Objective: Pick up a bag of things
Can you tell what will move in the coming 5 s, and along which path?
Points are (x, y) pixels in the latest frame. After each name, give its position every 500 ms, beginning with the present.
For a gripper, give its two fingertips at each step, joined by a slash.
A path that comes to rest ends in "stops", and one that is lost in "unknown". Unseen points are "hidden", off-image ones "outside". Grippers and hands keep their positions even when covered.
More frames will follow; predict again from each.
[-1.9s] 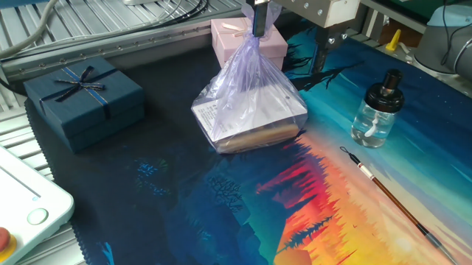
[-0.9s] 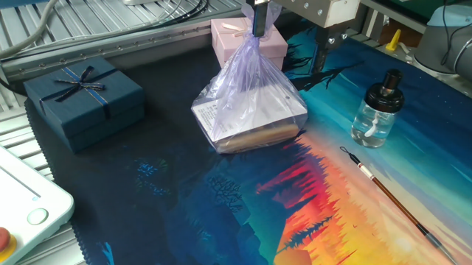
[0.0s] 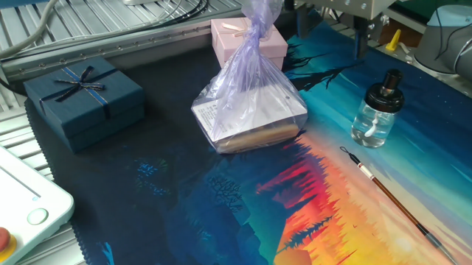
robot gripper: (302, 38)/(359, 60) (310, 40)/(356, 56) (308, 41)/(334, 50) (305, 43)/(313, 44) (286, 38)/(295, 41) (278, 57)/(286, 60) (269, 52)/(278, 55) (267, 42)/(275, 44) (269, 37)/(278, 39) (270, 41)/(279, 42) (272, 44)/(280, 45)

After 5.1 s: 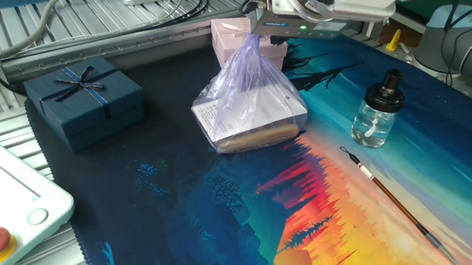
robot gripper: (272, 44)/(280, 45) (271, 46)/(280, 47) (268, 43)/(276, 44) (263, 47)/(273, 49) (253, 51)/(273, 53) (244, 55)/(273, 57) (231, 51)/(275, 46) (233, 55)/(276, 51) (232, 52)/(274, 49) (240, 47)/(262, 47) (251, 45)/(262, 45)

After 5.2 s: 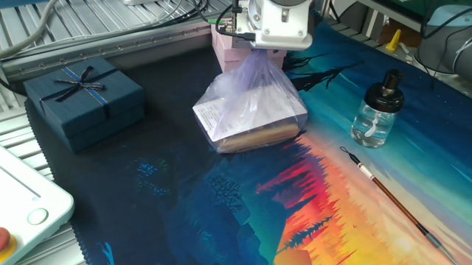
purple plastic bag with boxes inside: (252, 102) (253, 99) (250, 84) (248, 57) (251, 34) (252, 9) (257, 4) (258, 12) (259, 19) stops
robot gripper: (255, 45)/(263, 45) (258, 41)/(265, 41) (253, 21)/(261, 22) (249, 1)/(257, 1) outside outside outside outside outside outside outside

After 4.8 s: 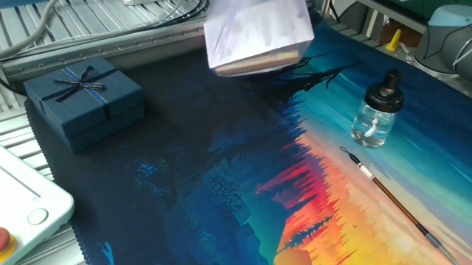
purple plastic bag with boxes inside: (258, 22) (261, 20) (260, 20) (258, 18) (253, 14) (249, 12) (246, 13) (245, 12) (239, 9) (242, 11) (269, 25)

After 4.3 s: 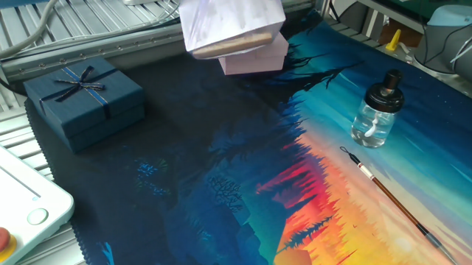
purple plastic bag with boxes inside: (232, 6) (258, 20) (285, 33) (316, 46) (336, 53) (337, 80) (342, 101) (348, 105) (354, 103) (366, 109) (363, 108)
robot gripper: outside outside outside outside outside (355, 2)/(366, 3) (361, 11)/(371, 12) (368, 16)/(378, 17) (378, 12)/(388, 13) (386, 11)/(396, 12) (389, 10)/(399, 11)

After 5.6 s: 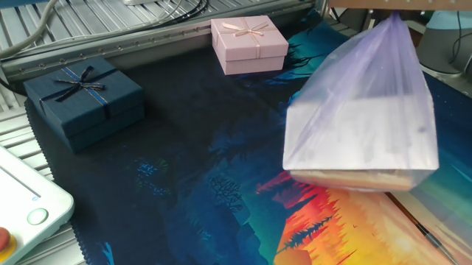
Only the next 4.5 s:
purple plastic bag with boxes inside: (366, 111) (364, 117) (354, 111) (347, 105) (342, 101) (338, 104) (324, 107) (310, 110) (293, 104) (276, 99)
robot gripper: (390, 11)/(400, 12) (392, 18)/(402, 19) (384, 11)/(395, 12) (372, 5)/(382, 6) (361, 1)/(372, 1) (355, 0)/(366, 1) (340, 2)/(351, 3) (325, 4)/(336, 5) (306, 2)/(317, 4) (287, 1)/(297, 4)

